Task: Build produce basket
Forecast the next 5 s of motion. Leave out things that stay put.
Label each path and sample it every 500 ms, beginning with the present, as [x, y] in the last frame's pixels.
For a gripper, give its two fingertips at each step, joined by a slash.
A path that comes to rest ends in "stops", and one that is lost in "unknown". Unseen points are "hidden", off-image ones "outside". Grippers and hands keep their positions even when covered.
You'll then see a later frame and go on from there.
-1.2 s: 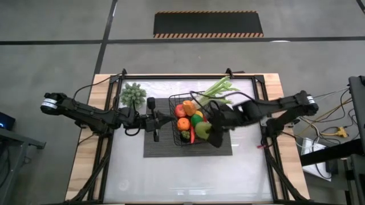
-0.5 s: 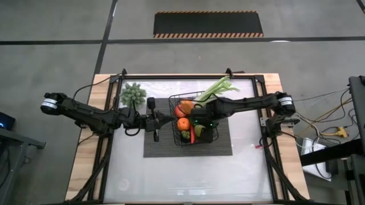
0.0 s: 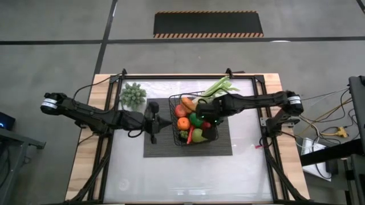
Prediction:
green pear: [199, 136] [200, 136] [197, 136] [190, 136] stops
black wire basket: [193, 118] [193, 118] [190, 118] [184, 118] stops
celery bunch: [214, 93] [214, 93] [212, 93] [206, 94] stops
robot's left gripper: [172, 122]/[172, 122] [168, 123]/[168, 123] [169, 120]/[169, 120] [163, 120]/[163, 120] [154, 137]/[154, 137] [147, 125]/[147, 125] stops
robot's right gripper: [205, 131]/[209, 120] [216, 123]/[218, 114] [220, 125]/[222, 122] [215, 130]/[215, 129] [212, 134]/[212, 133] [219, 119]/[219, 119] [229, 119]/[229, 119] [236, 119]/[236, 119] [237, 119]/[237, 119] [230, 126]/[230, 126] [231, 119]/[231, 119]

